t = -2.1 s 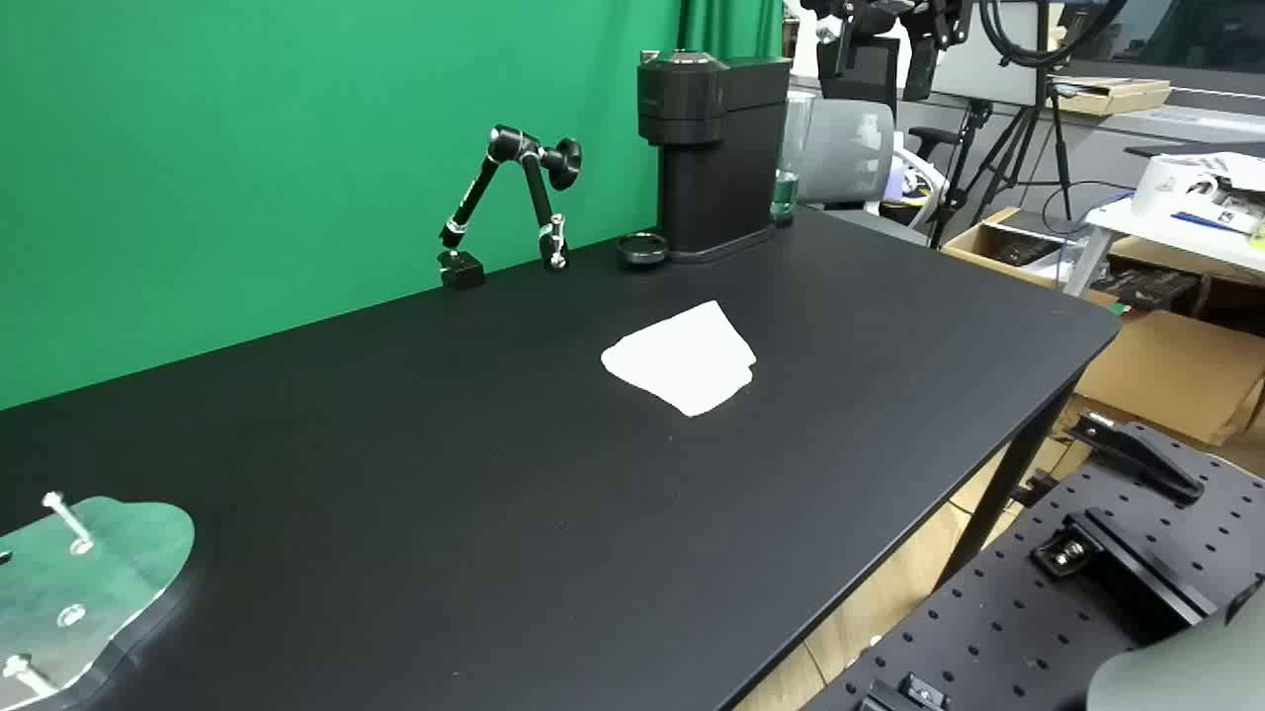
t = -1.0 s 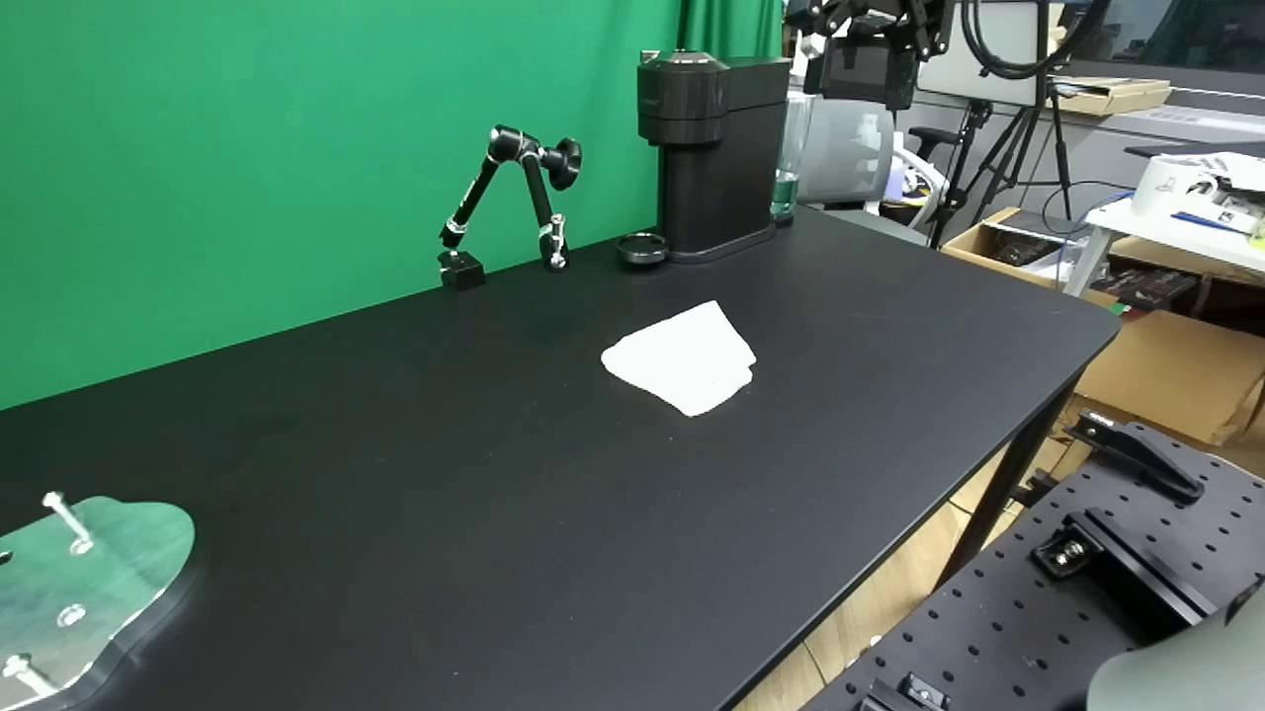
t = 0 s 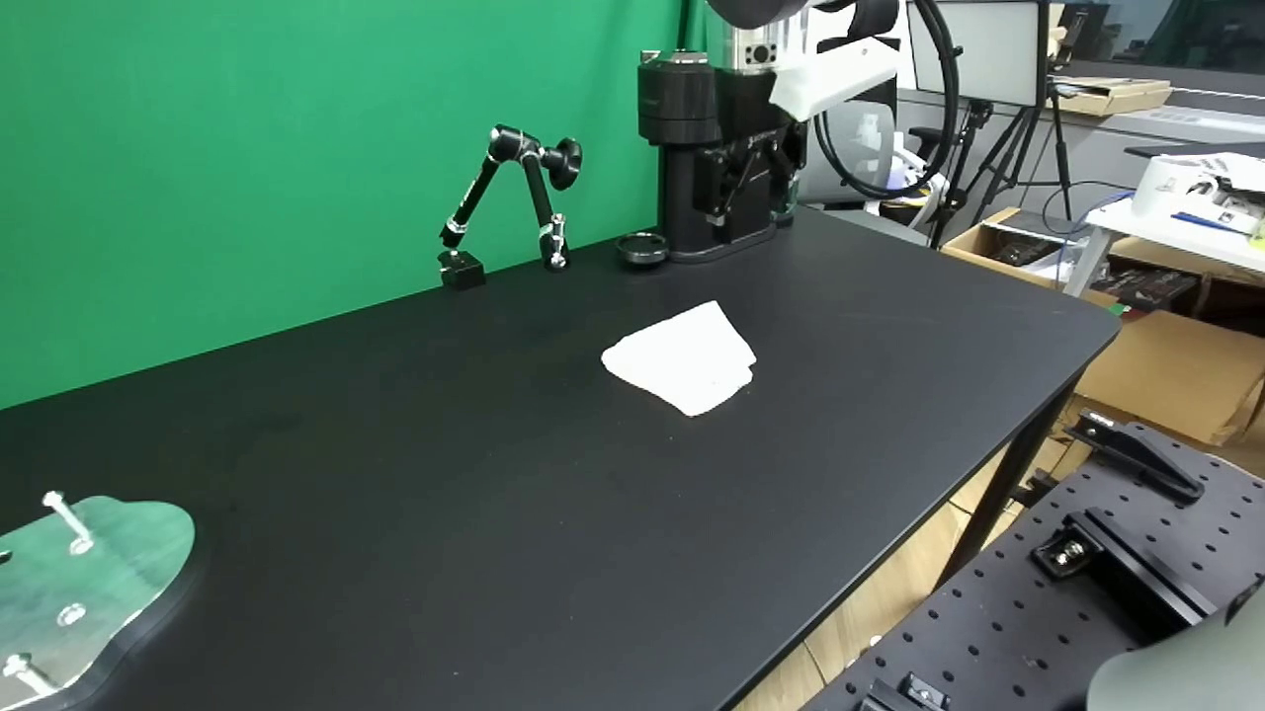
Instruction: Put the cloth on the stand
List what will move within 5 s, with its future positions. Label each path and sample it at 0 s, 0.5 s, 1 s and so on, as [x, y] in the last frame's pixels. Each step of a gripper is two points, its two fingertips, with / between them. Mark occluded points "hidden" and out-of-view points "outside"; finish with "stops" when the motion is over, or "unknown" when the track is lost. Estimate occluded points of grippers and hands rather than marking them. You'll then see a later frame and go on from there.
white cloth: [684, 357] [684, 357] [684, 357] [684, 357] [684, 358] [683, 359] [674, 353] [630, 313] [577, 263] [555, 238] [558, 248]
gripper: [774, 208]/[725, 238] [761, 236]/[724, 272] [729, 276]/[709, 321] [731, 309]/[713, 355] [737, 331]/[722, 372] [733, 352]/[725, 368] [695, 317]/[694, 318] [629, 225]/[628, 226] [525, 176]/[523, 177] [474, 191]/[473, 192] [496, 256]/[495, 257]

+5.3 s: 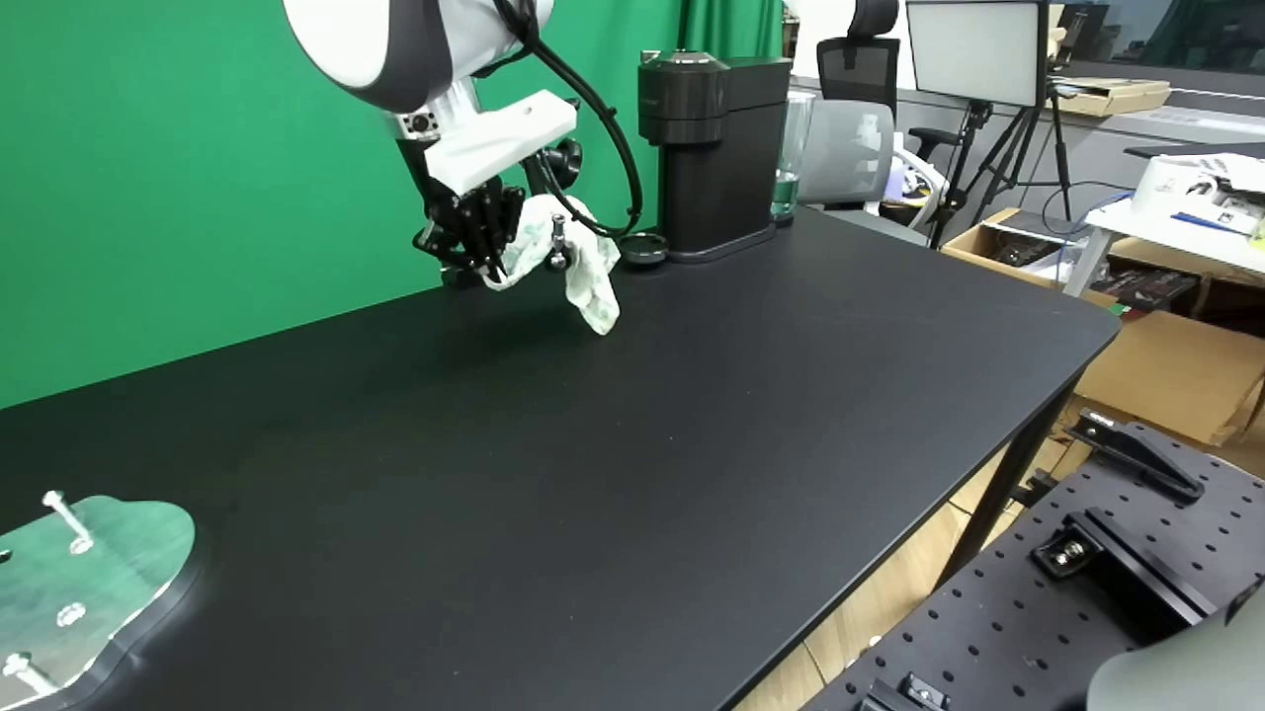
white cloth: [559, 253] [557, 256] [578, 278] [599, 328] stops
gripper: [499, 282]/[498, 284] [507, 284]/[489, 299] [513, 256]/[468, 296] [494, 219]/[445, 270] [524, 197]/[476, 249] [603, 131]/[551, 182] [718, 185]/[670, 220] [733, 267]/[693, 297] [688, 286]/[652, 317] [658, 301]/[636, 322] [644, 320]/[640, 324]

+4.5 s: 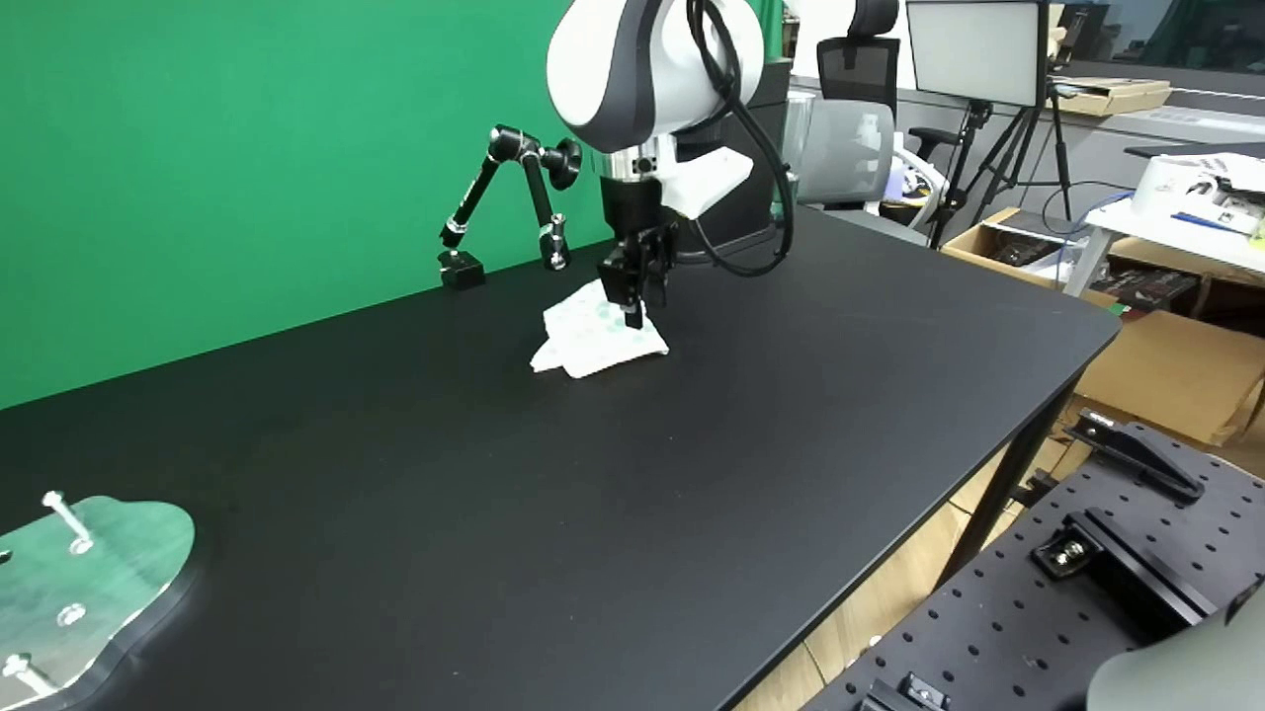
white cloth: [599, 330] [599, 331] [597, 318] [595, 267] [561, 184] [554, 195] [559, 238] [563, 253] stops
gripper: [657, 303]/[636, 323] [643, 320]/[640, 323] [632, 295]/[632, 295] [597, 185]/[596, 185] [540, 64]/[540, 65] [534, 88]/[533, 88] [542, 178]/[542, 178] [546, 228]/[545, 228] [535, 233]/[535, 234] [516, 253]/[515, 254] [500, 268]/[499, 269]

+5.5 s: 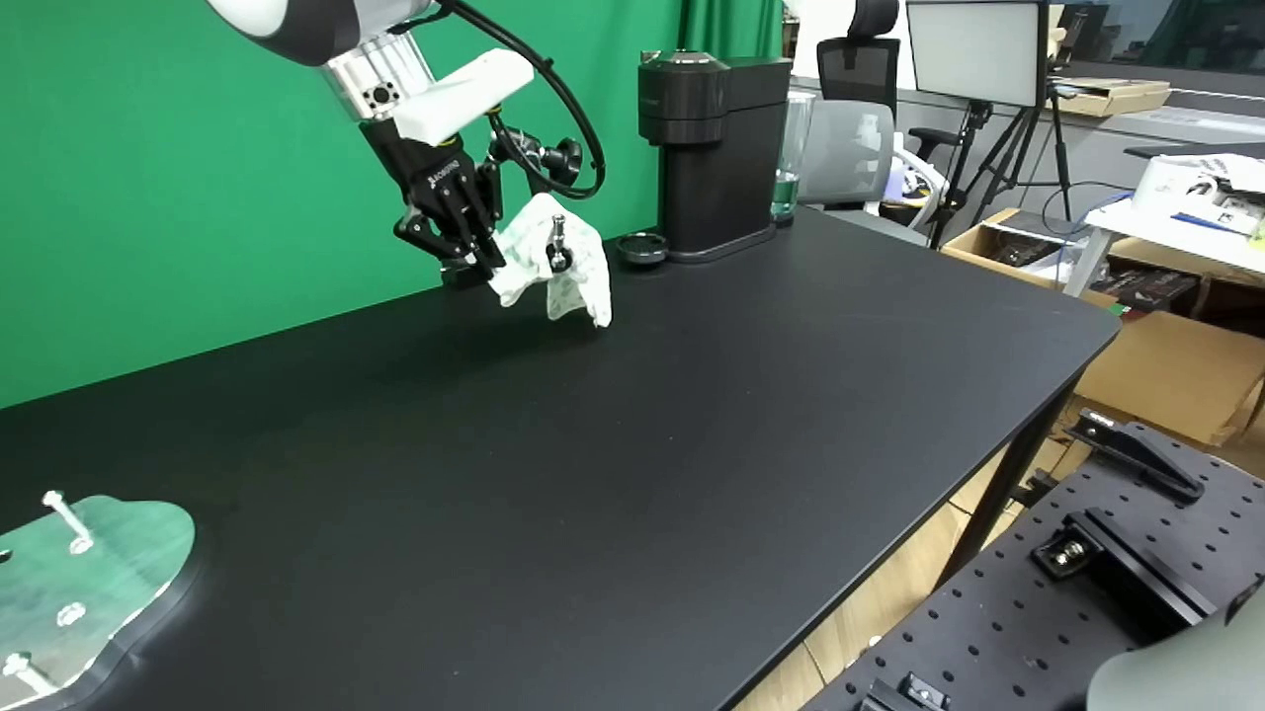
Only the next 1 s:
gripper: [498, 266]/[488, 276] [495, 230]/[461, 265] [466, 161]/[418, 211]

